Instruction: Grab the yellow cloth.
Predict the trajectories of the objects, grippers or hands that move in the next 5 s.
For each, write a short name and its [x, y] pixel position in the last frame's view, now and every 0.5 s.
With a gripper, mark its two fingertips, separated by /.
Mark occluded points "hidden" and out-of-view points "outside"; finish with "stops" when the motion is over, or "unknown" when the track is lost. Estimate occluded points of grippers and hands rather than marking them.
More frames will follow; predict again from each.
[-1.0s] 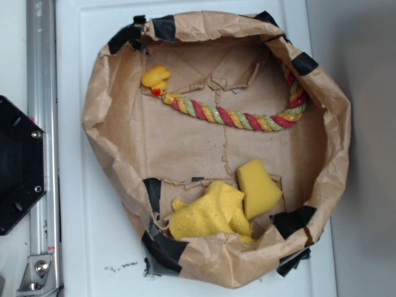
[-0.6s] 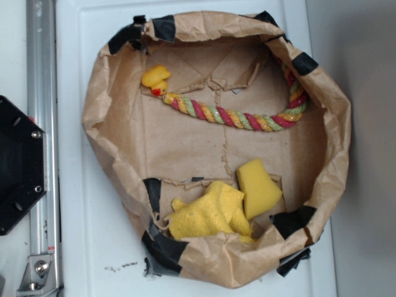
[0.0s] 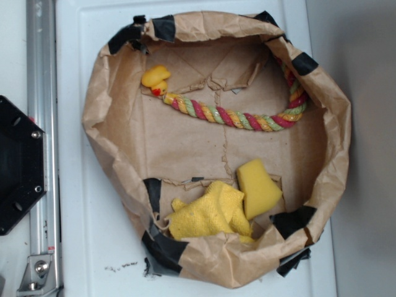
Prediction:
yellow cloth: [210, 217] [210, 217] [210, 217] [210, 217] [210, 217] [213, 220] [213, 221] [213, 221] [214, 222] [217, 224] [216, 221]
black robot gripper: outside outside [127, 127]/[173, 108] [179, 138]/[223, 124] [195, 207]/[241, 203] [203, 212]/[232, 211] [203, 163]/[235, 162] [190, 117]/[236, 111] [182, 160]/[225, 144] [197, 213]/[234, 200] [209, 208]/[223, 203]

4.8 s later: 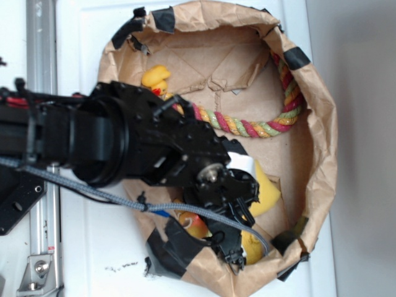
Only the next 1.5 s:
yellow cloth: [218, 224] [213, 207] [209, 155] [207, 80]
yellow sponge: [256, 188] [257, 181] [252, 148] [237, 142]
black robot gripper: [210, 213]/[225, 207] [206, 191]/[219, 187] [192, 131]/[205, 127] [195, 62]/[209, 59]

